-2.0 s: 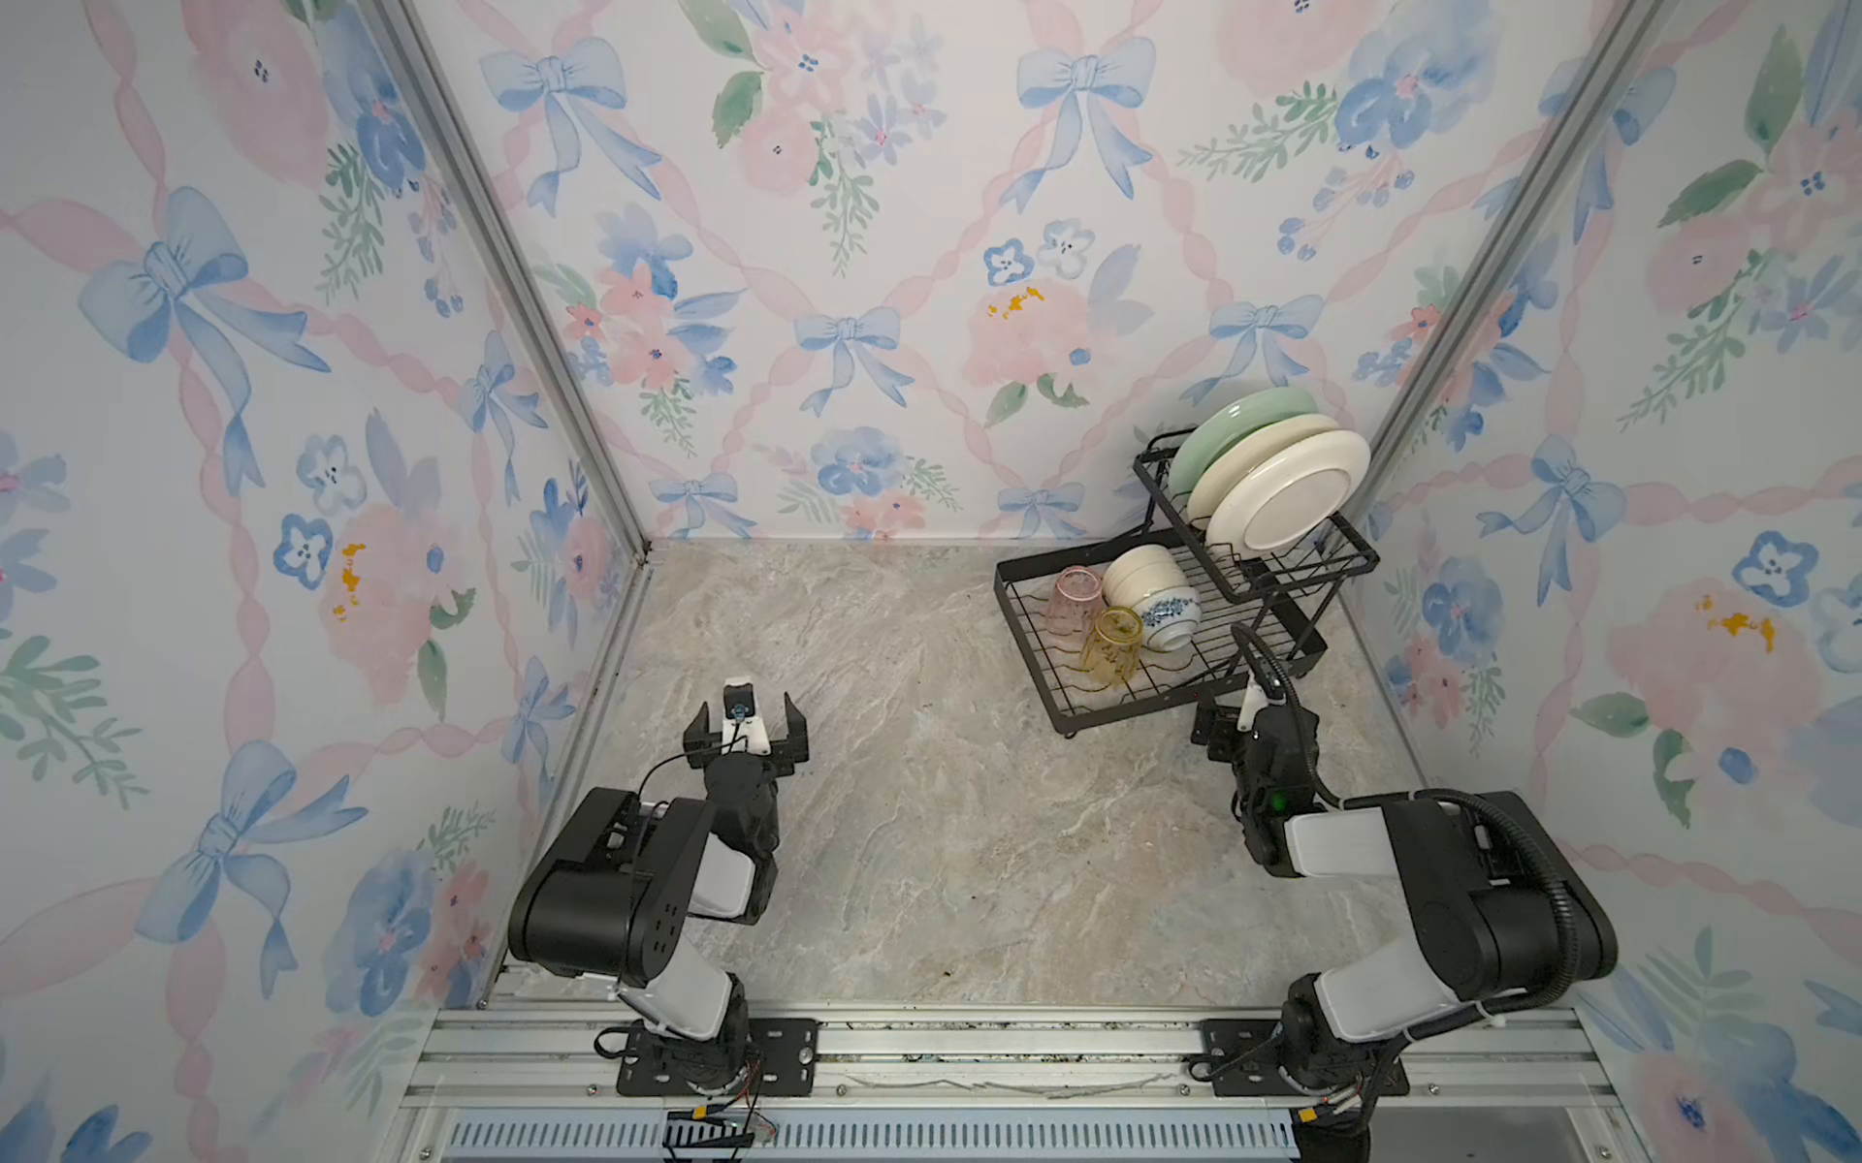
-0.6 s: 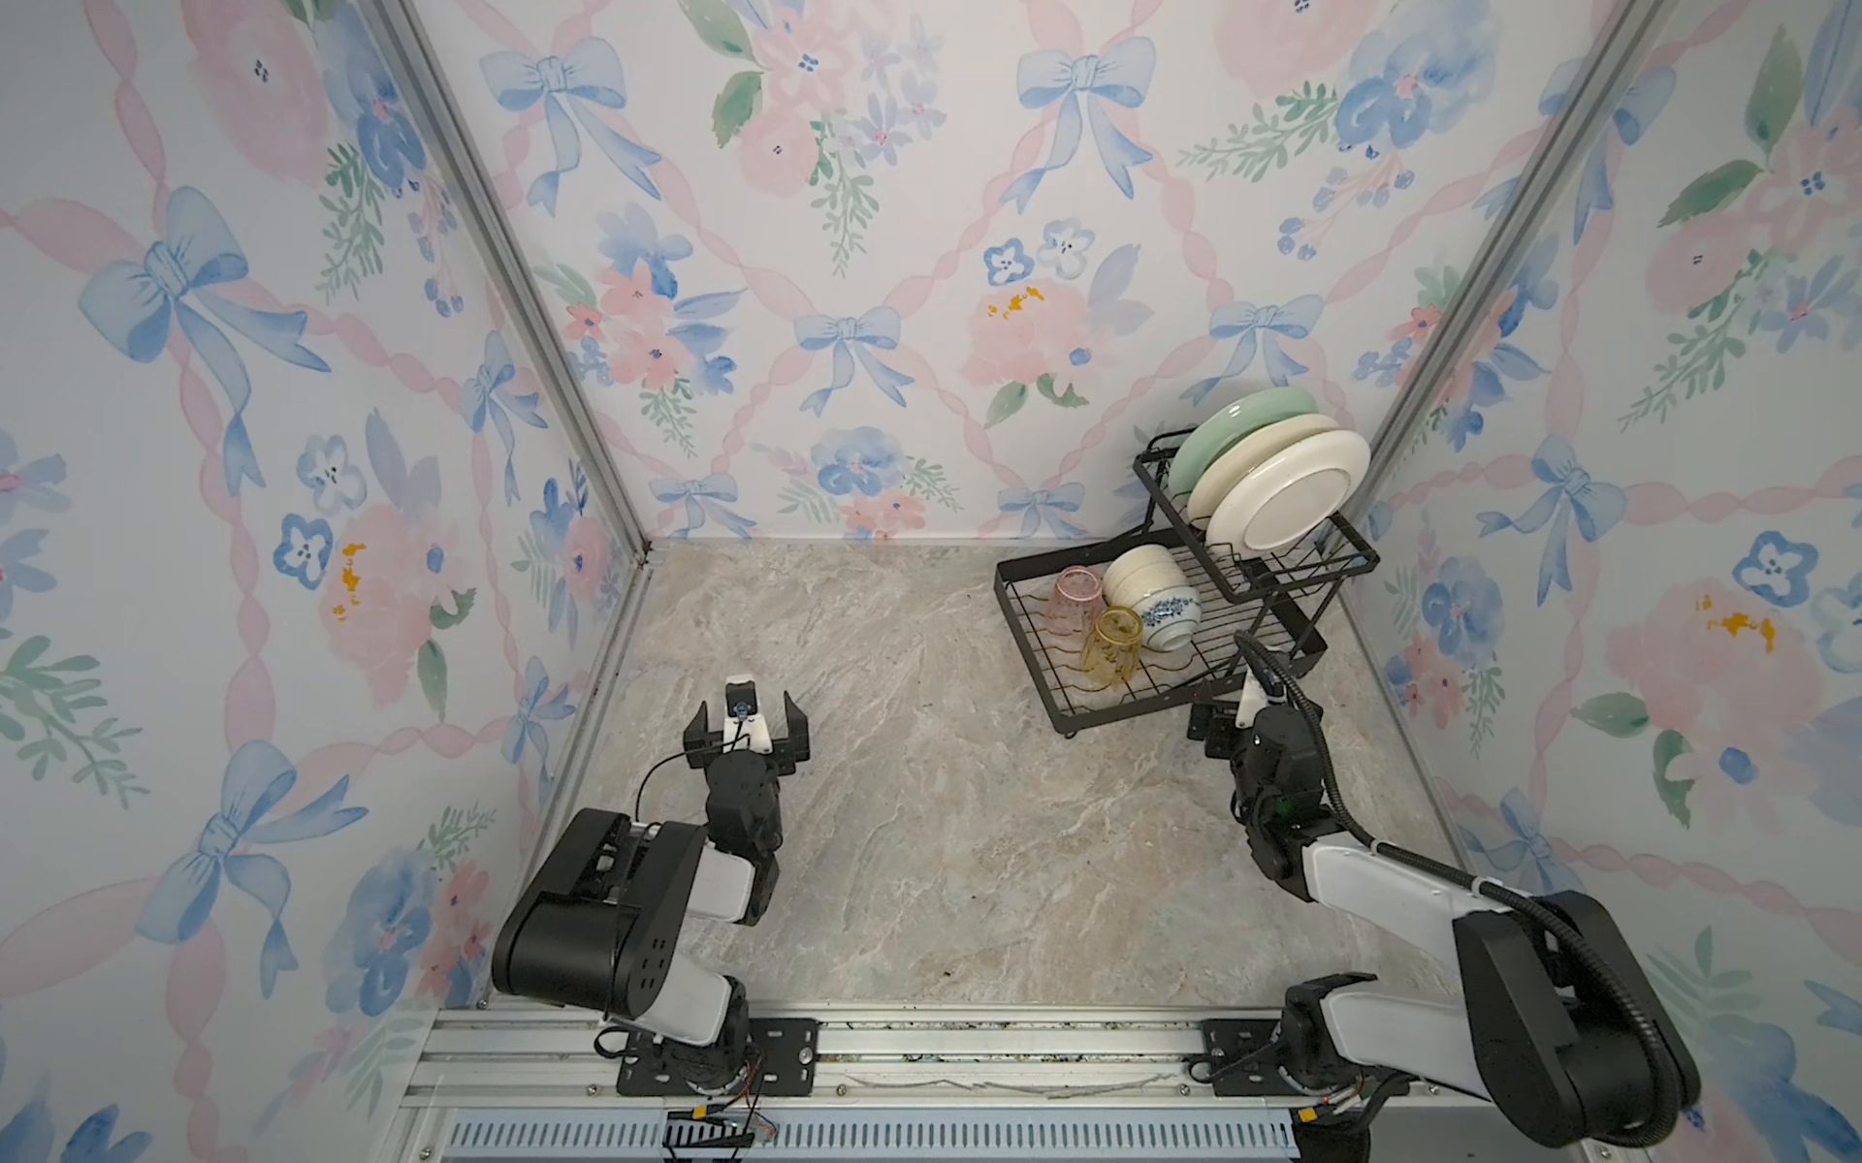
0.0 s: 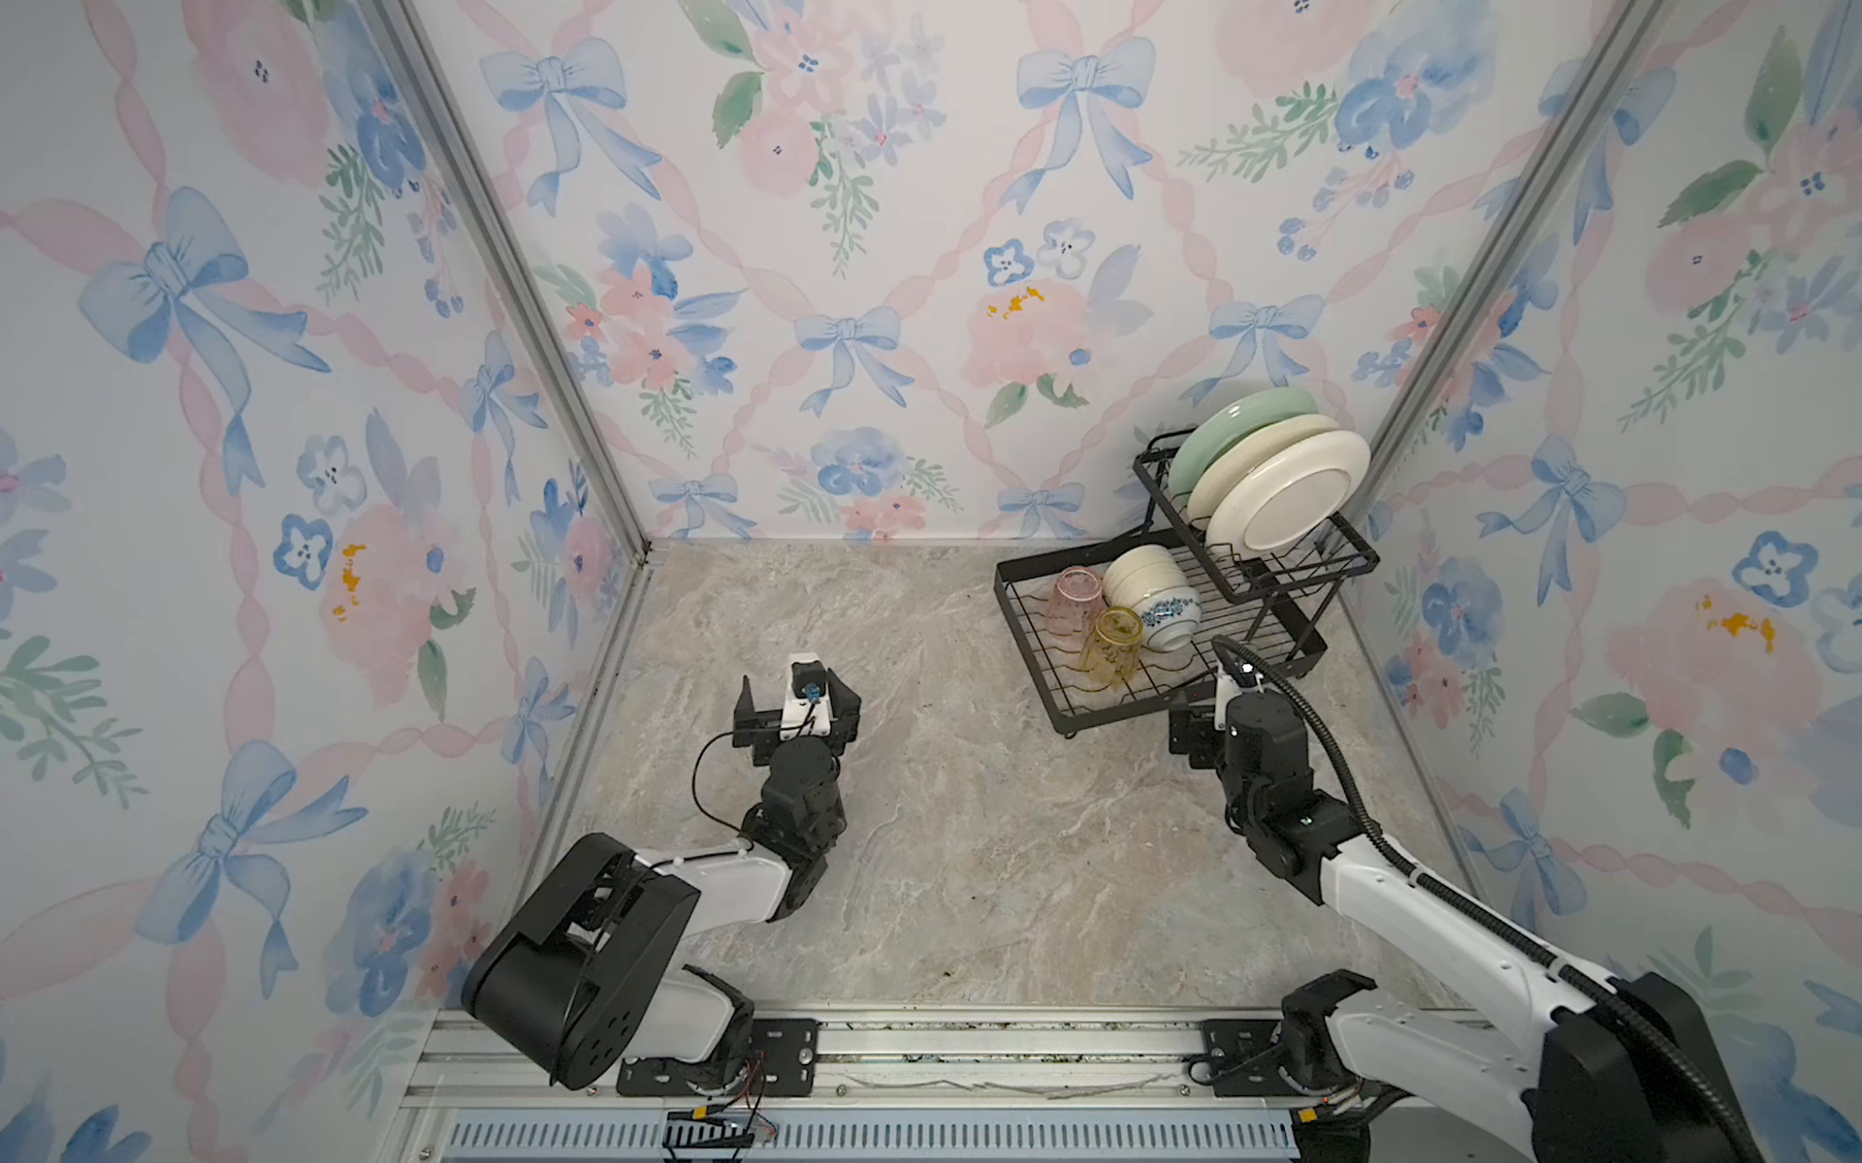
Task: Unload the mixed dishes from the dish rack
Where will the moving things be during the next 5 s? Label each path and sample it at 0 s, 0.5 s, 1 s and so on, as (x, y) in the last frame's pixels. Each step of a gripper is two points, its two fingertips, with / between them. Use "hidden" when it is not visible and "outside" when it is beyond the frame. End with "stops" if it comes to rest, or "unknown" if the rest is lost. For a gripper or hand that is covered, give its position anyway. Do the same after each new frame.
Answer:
yellow glass: (1111, 645) (1111, 645) (1111, 645) (1111, 645) (1111, 645) (1111, 645) (1111, 645) (1111, 645) (1111, 645) (1106, 649) (1085, 673)
pink glass: (1074, 602) (1074, 602) (1074, 602) (1074, 602) (1074, 602) (1074, 602) (1074, 602) (1074, 602) (1073, 602) (1068, 607) (1044, 629)
green plate: (1242, 448) (1242, 448) (1242, 448) (1242, 448) (1242, 448) (1242, 448) (1242, 448) (1242, 448) (1242, 448) (1236, 450) (1212, 471)
cream plate: (1263, 471) (1263, 471) (1263, 471) (1263, 471) (1263, 471) (1263, 471) (1263, 471) (1263, 471) (1262, 472) (1257, 476) (1233, 495)
white patterned plate: (1289, 494) (1289, 494) (1289, 494) (1289, 494) (1289, 494) (1289, 494) (1289, 494) (1289, 494) (1288, 495) (1283, 500) (1259, 518)
robot's left gripper: (750, 677)/(829, 673) (815, 685)/(893, 689) (803, 711)/(882, 714) (792, 726)/(869, 725) stops
robot's right gripper: (1181, 696)/(1262, 692) (1081, 708)/(1155, 685) (1016, 700)/(1066, 684) (1013, 695)/(1055, 683) (1023, 703)/(1059, 694) (1018, 695)/(1052, 686) (1027, 694)/(1058, 686) (1023, 699)/(1050, 693) (1030, 700)/(1044, 697) (1034, 702)/(1037, 701) (1016, 733)/(1018, 732)

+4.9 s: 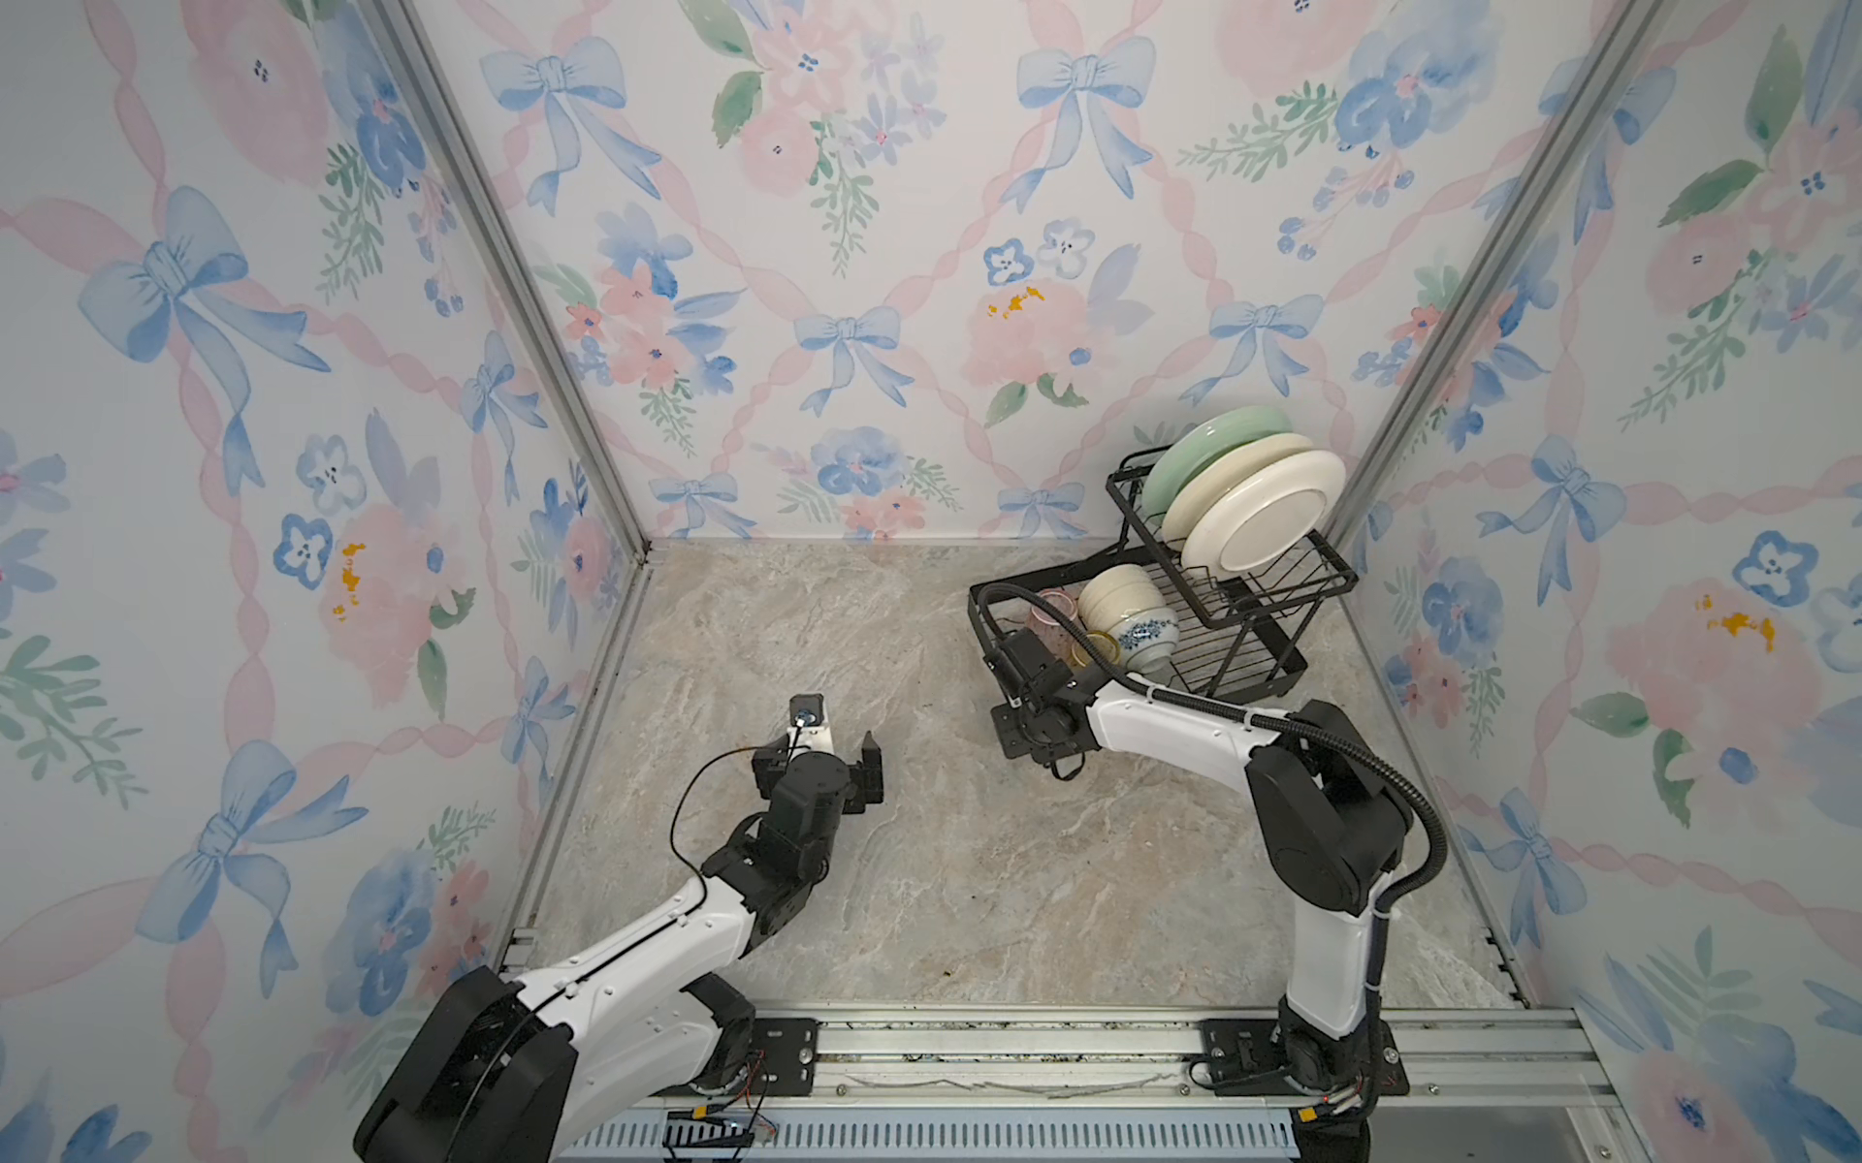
black two-tier dish rack: (1161, 616) (1137, 643) (1111, 677) stops
yellow glass: (1088, 669) (1068, 701) (1056, 750) (1053, 768) stops
pink glass: (1047, 625) (1024, 654) (1004, 704) (1001, 724) stops
green plate: (1216, 468) (1187, 491) (1155, 523) stops
cream plate: (1237, 491) (1210, 518) (1187, 550) stops
white patterned plate: (1263, 515) (1239, 541) (1219, 573) stops
cream bowl: (1120, 605) (1097, 631) (1071, 669) stops
blue-and-white bowl: (1143, 637) (1123, 666) (1106, 704) stops
robot's left gripper: (791, 738)/(868, 737) (787, 737)/(864, 736) (787, 740)/(864, 740) (795, 733)/(872, 733) (831, 707)/(906, 715) (894, 661)/(962, 685) (926, 639)/(983, 667) (935, 639)/(987, 666) (946, 644)/(990, 667) (953, 650)/(988, 669) (963, 657)/(983, 667)
robot's right gripper: (1017, 728)/(1019, 727) (1002, 771)/(1004, 770) (997, 833)/(999, 832) (1000, 868)/(1024, 846) (1011, 854)/(1057, 820) (1053, 835)/(1117, 806) (1112, 815)/(1180, 798) (1156, 807)/(1228, 798) (1162, 810)/(1236, 801) stops

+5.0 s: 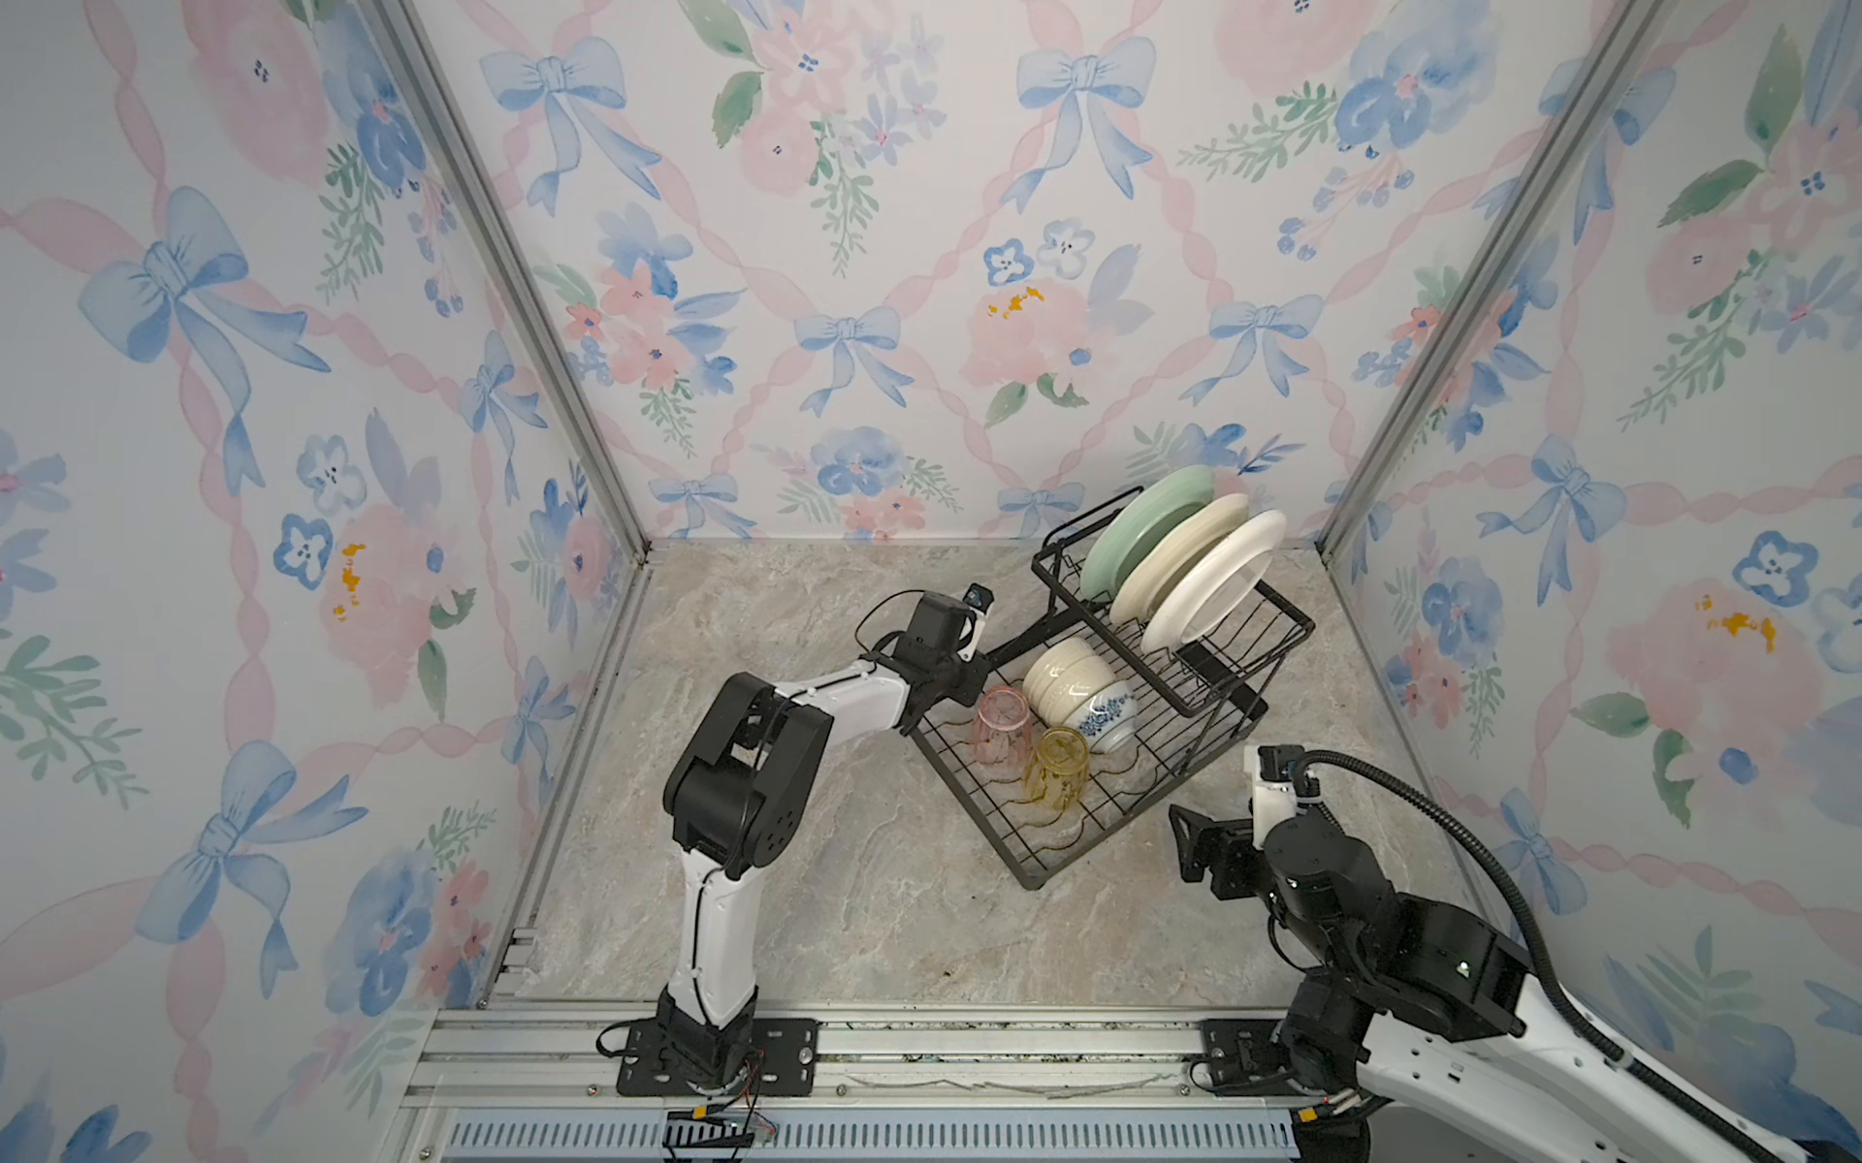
black two-tier dish rack: (1108, 686) (1111, 689) (1091, 692) (1039, 693) (1011, 694) (1035, 690) (1054, 686) stops
yellow glass: (1053, 768) (1065, 773) (1062, 782) (1033, 783) (1027, 786) (1056, 777) (1081, 771) (1090, 772) stops
pink glass: (1001, 724) (1007, 730) (995, 747) (960, 764) (955, 784) (985, 782) (1011, 780) (1021, 782) stops
green plate: (1149, 532) (1149, 535) (1117, 538) (1041, 534) (996, 540) (1017, 534) (1034, 529) stops
cream plate: (1181, 558) (1184, 561) (1155, 561) (1082, 546) (1040, 543) (1060, 537) (1077, 532) stops
white patterned plate: (1213, 581) (1219, 581) (1193, 576) (1124, 556) (1083, 548) (1102, 539) (1119, 532) stops
cream bowl: (1068, 680) (1071, 686) (1053, 692) (1003, 695) (979, 706) (1001, 701) (1020, 698) stops
blue-and-white bowl: (1103, 715) (1108, 718) (1094, 718) (1050, 710) (1031, 711) (1051, 704) (1069, 698) (1077, 701) stops
robot's left gripper: (963, 657)/(983, 667) (969, 664)/(982, 671) (949, 687)/(959, 691) (899, 716)/(906, 717) (885, 752)/(889, 752) (918, 754)/(921, 754) (936, 755)/(940, 754) (947, 777)/(981, 777) (915, 753)/(981, 753) (899, 745)/(967, 746) (896, 747)/(963, 748)
robot's right gripper: (1171, 810)/(1248, 803) (1176, 810)/(1253, 805) (1178, 805)/(1257, 800) (1141, 800)/(1219, 791) (1111, 798)/(1185, 789) (1104, 793)/(1177, 786) (1095, 783)/(1167, 783) (1075, 772)/(1147, 778) (1082, 756)/(1150, 767) (1080, 756)/(1140, 767) (1073, 752)/(1133, 762)

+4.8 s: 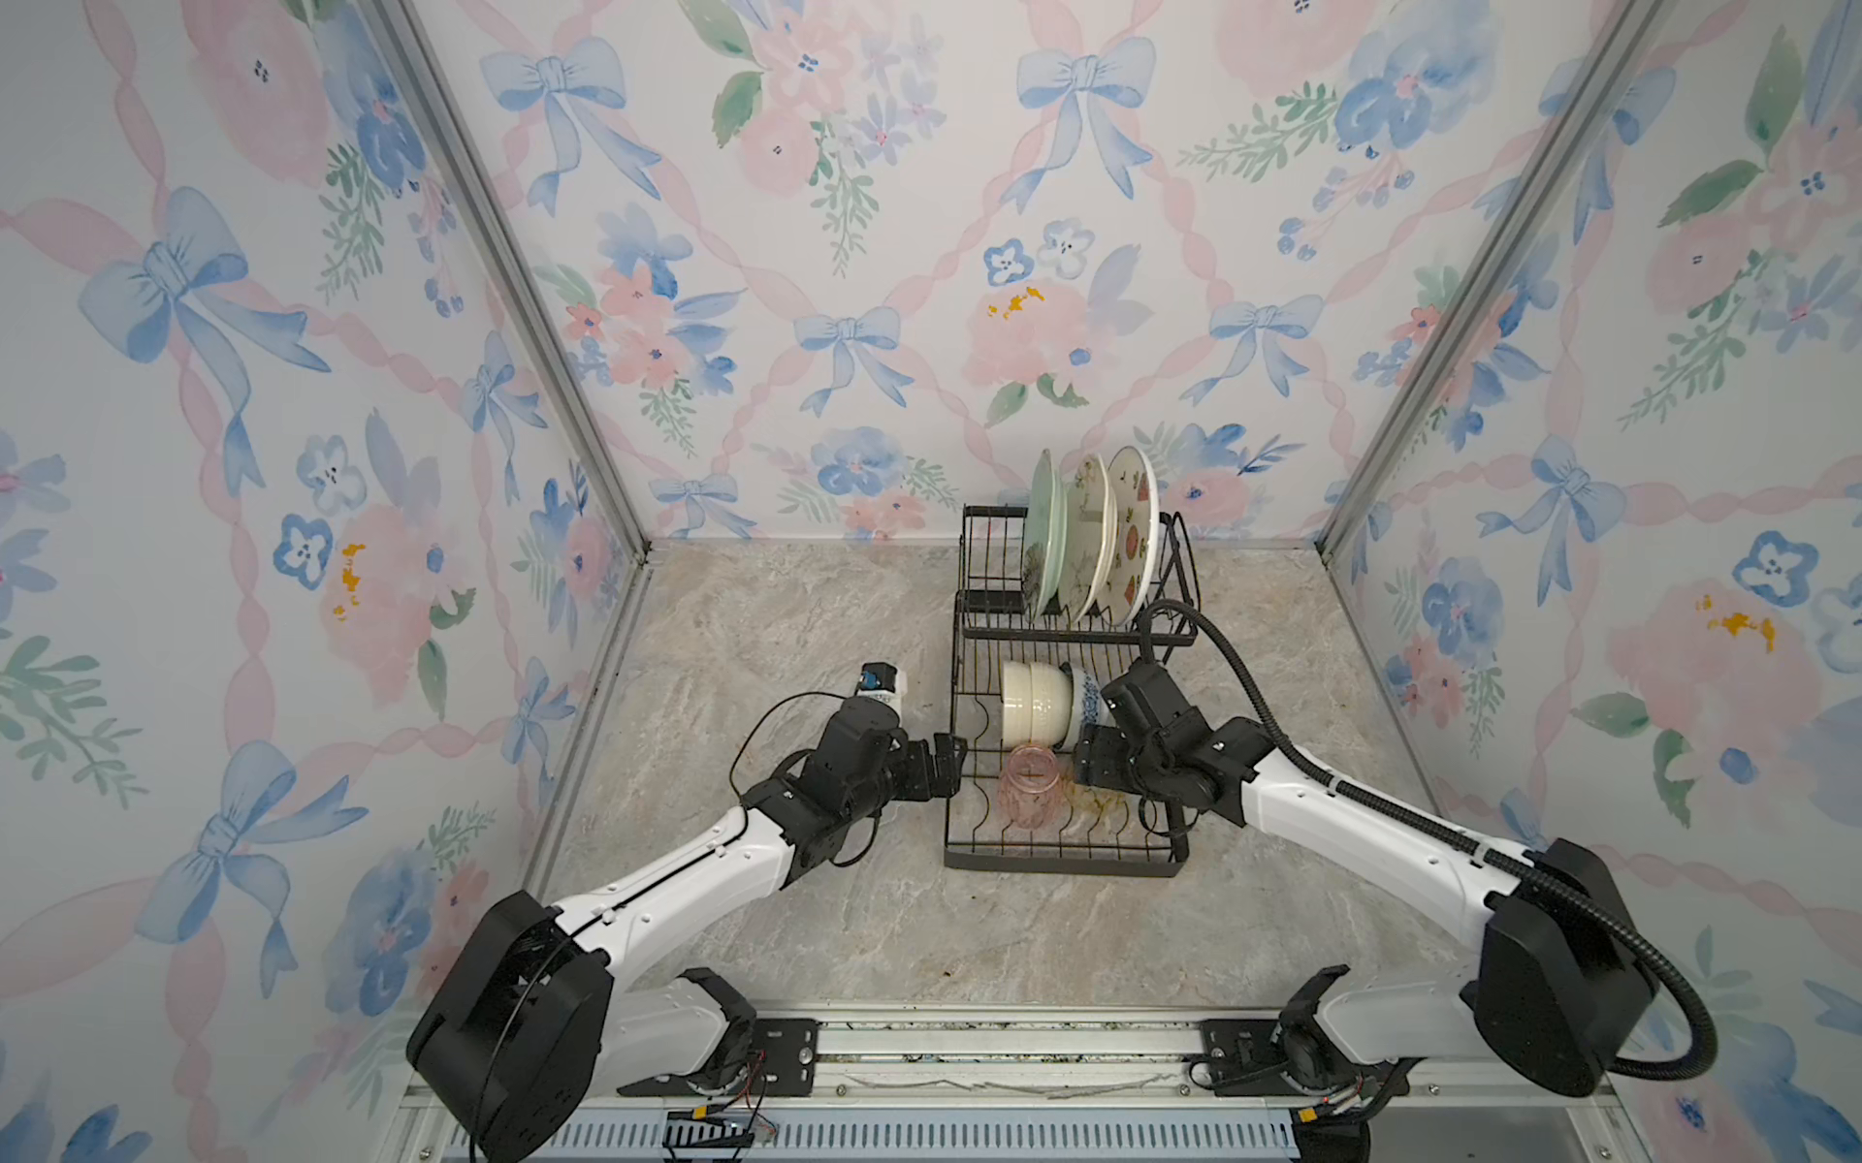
yellow glass: (1100, 773) (1100, 773) (1100, 773) (1100, 773) (1098, 772) (1099, 765) (1096, 753) (1089, 738) (1081, 721) (1072, 704) (1069, 699)
robot's left gripper: (896, 745)/(964, 746) (894, 751)/(961, 753) (891, 754)/(959, 756) (891, 758)/(958, 759) (891, 755)/(958, 757) (894, 746)/(961, 749) (937, 740)/(999, 751) (982, 734)/(1041, 750) (1006, 723)/(1060, 740) (1025, 723)/(1075, 741) (1041, 713)/(1081, 729)
robot's right gripper: (1076, 753)/(1136, 763) (1072, 748)/(1129, 756) (1073, 743)/(1127, 750) (1072, 744)/(1127, 751) (1078, 743)/(1129, 749) (1095, 731)/(1144, 741) (1103, 713)/(1148, 729) (1102, 699)/(1143, 719) (1102, 682)/(1137, 706) (1094, 670)/(1124, 697) (1086, 669)/(1111, 698)

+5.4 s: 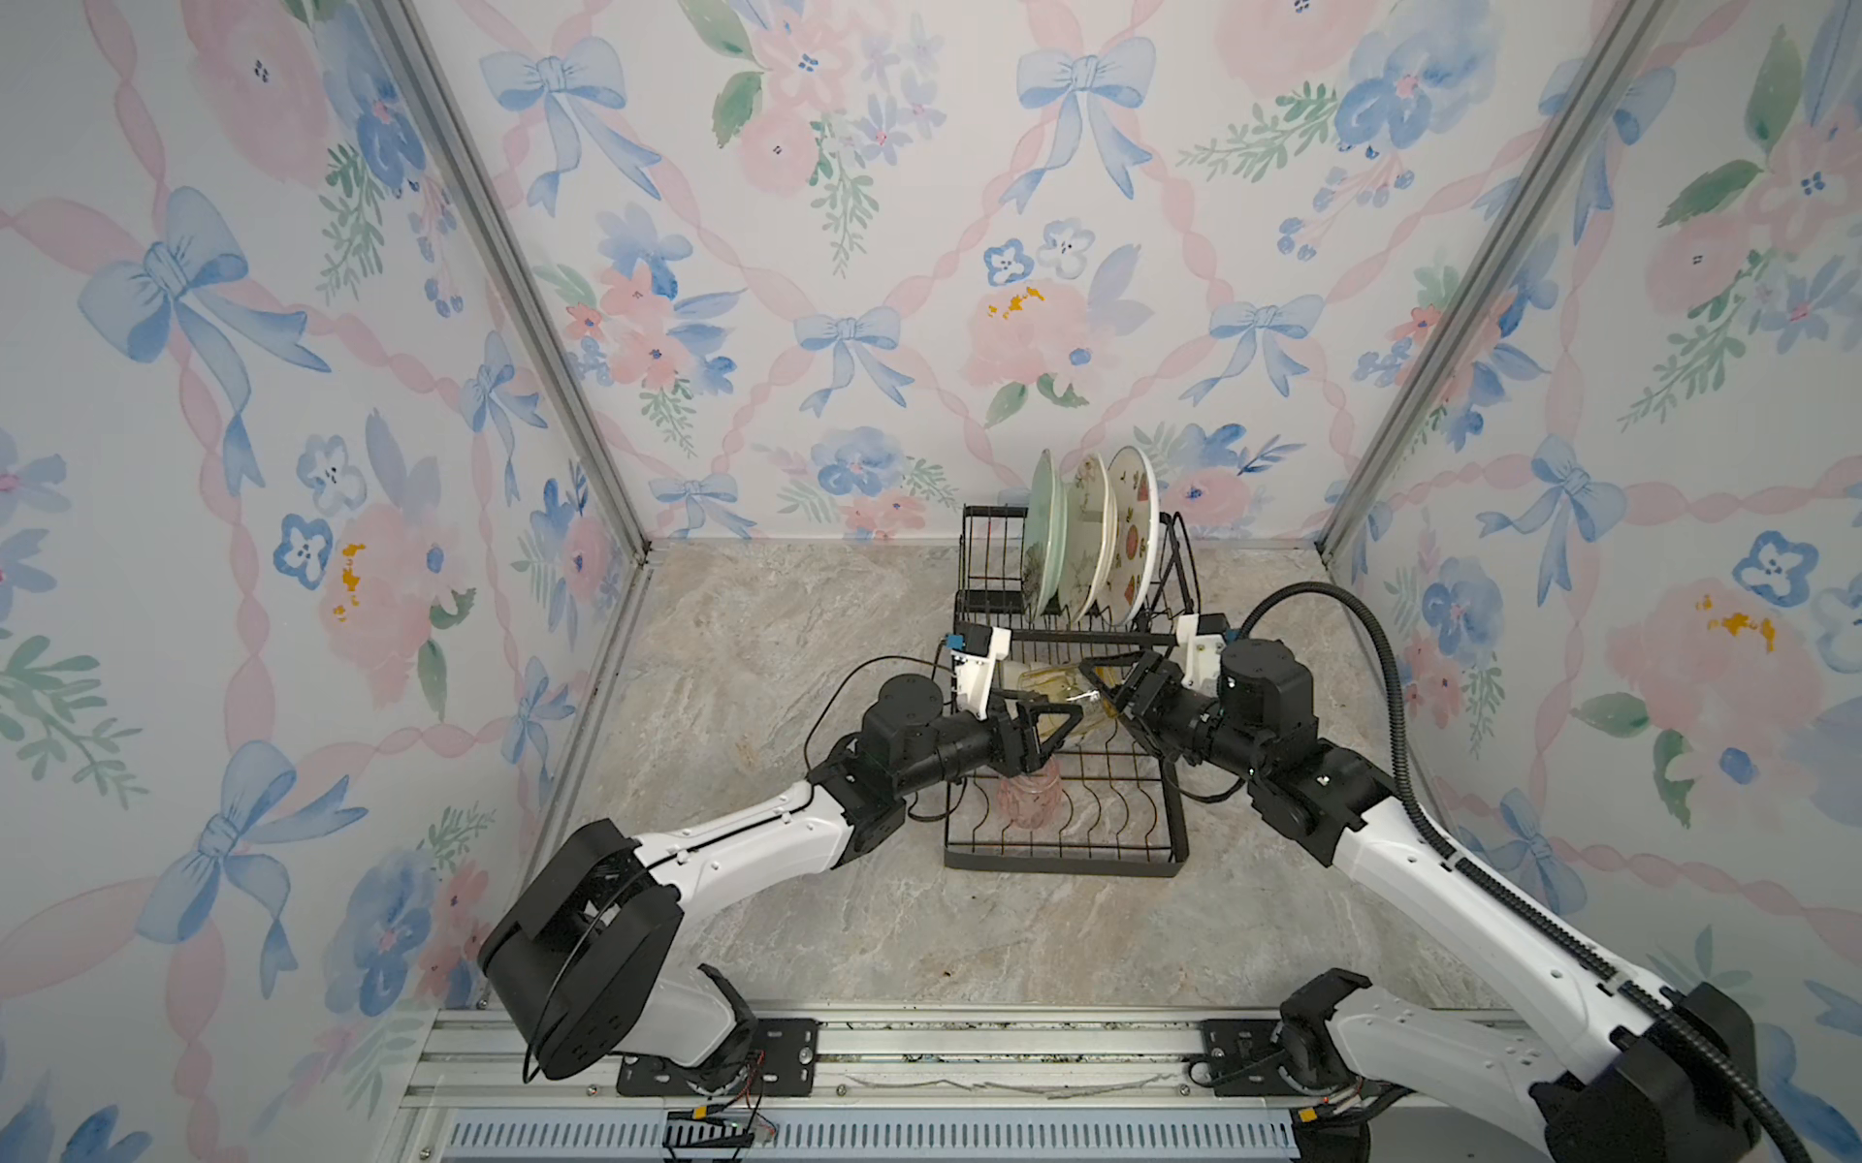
yellow glass: (1068, 698) (1065, 698) (1053, 694) (1040, 691) (1019, 692) (968, 698) (879, 701) hidden hidden hidden hidden
robot's left gripper: (1049, 702)/(1081, 715) (1056, 701)/(1079, 709) (1061, 724)/(1069, 728) (1049, 724)/(1054, 727) (1029, 708)/(1031, 709) (983, 728)/(986, 728) (869, 719)/(872, 718) (838, 686)/(841, 686) (830, 665)/(833, 665) (841, 633)/(844, 633) (841, 642)/(844, 642)
robot's right gripper: (1085, 664)/(1106, 694) (1089, 663)/(1107, 695) (1094, 662)/(1111, 693) (1088, 665)/(1108, 698) (1078, 683)/(1105, 716) (1101, 693)/(1142, 723) (1135, 712)/(1209, 725) (1151, 713)/(1230, 719) (1146, 718)/(1223, 724) (1132, 730)/(1207, 734) (1129, 735)/(1205, 738)

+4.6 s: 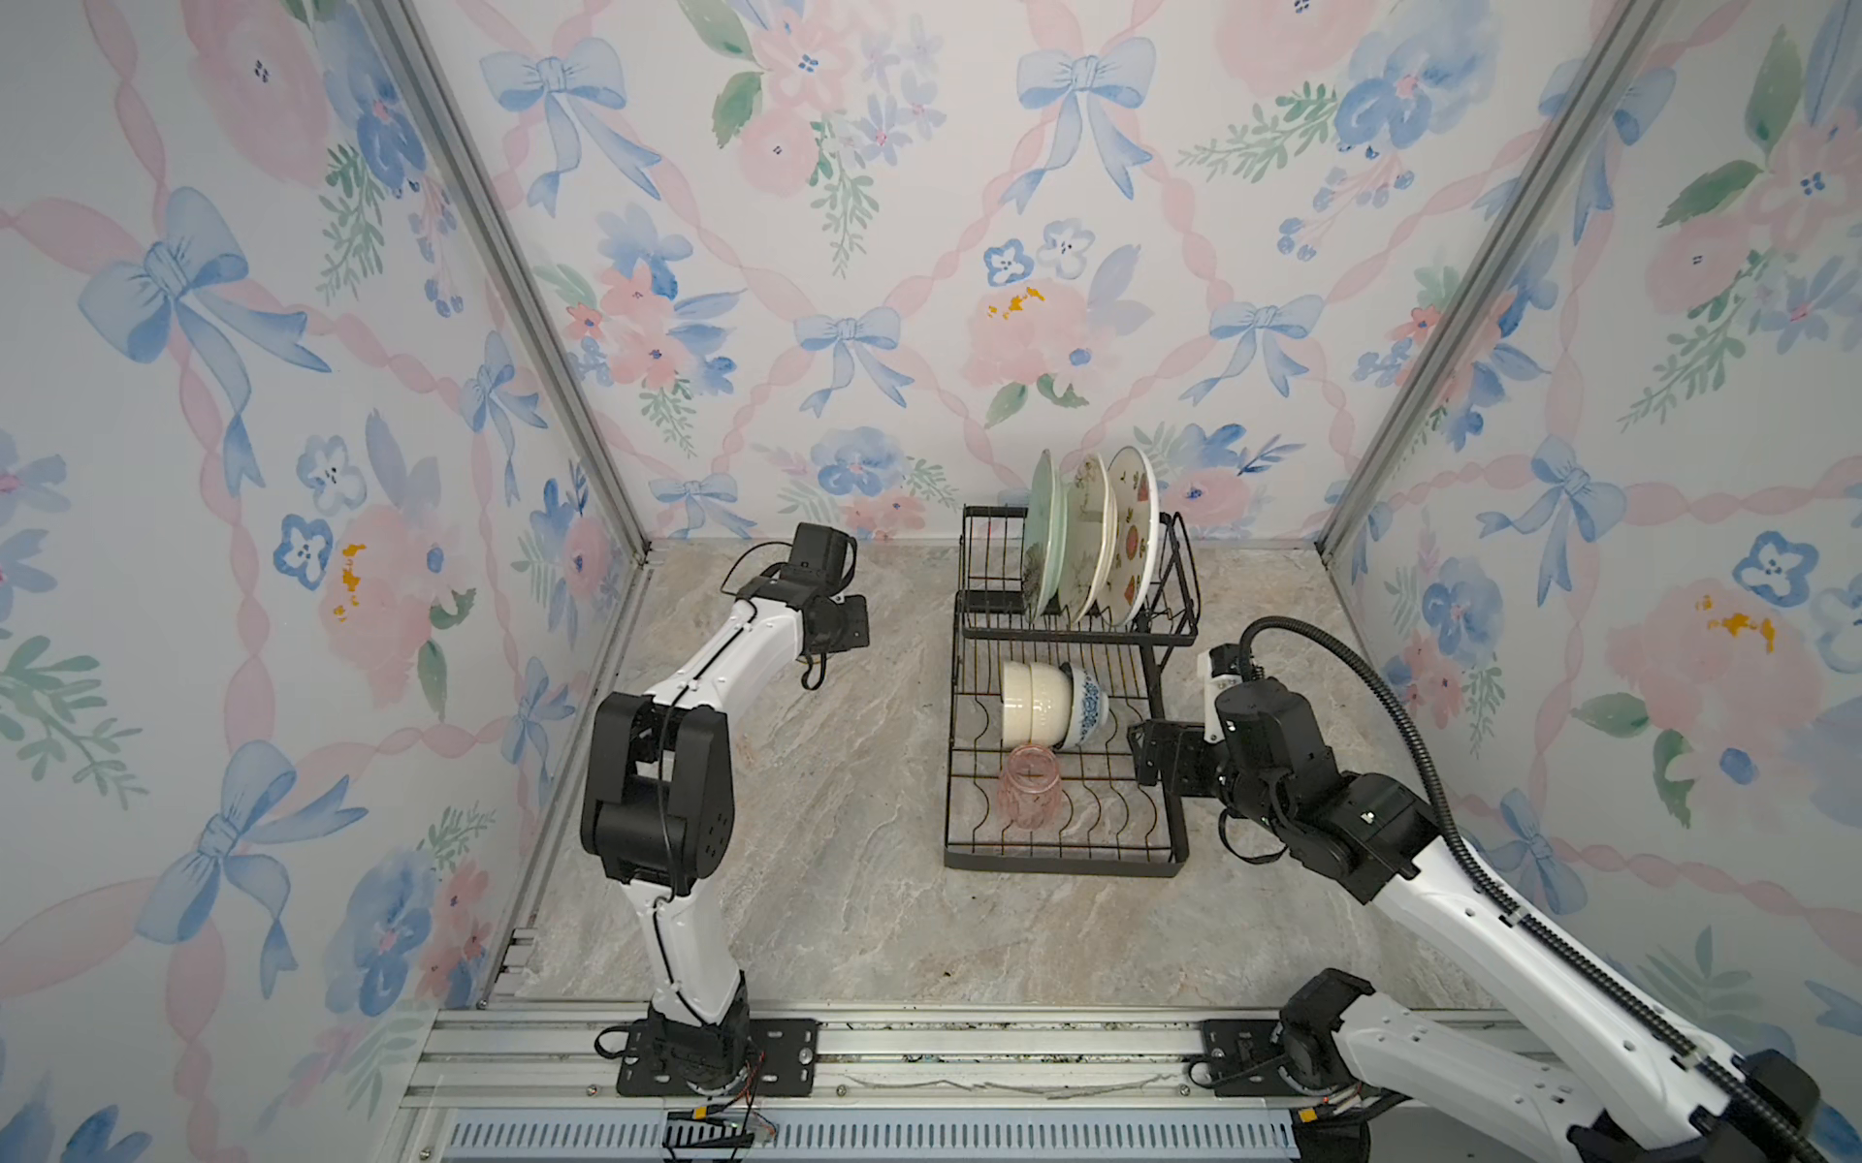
robot's left gripper: (842, 633)/(845, 632) (842, 645)/(844, 645) (808, 645)/(873, 646) (814, 609)/(884, 612) (788, 654)/(865, 651) (768, 693)/(848, 685) (785, 712)/(863, 711) (794, 726)/(870, 726) stops
robot's right gripper: (1130, 731)/(1205, 735) (1129, 736)/(1205, 739) (1127, 742)/(1201, 745) (1112, 754)/(1185, 753) (1047, 778)/(1116, 769) (991, 778)/(1063, 771) (990, 770)/(1056, 769) stops

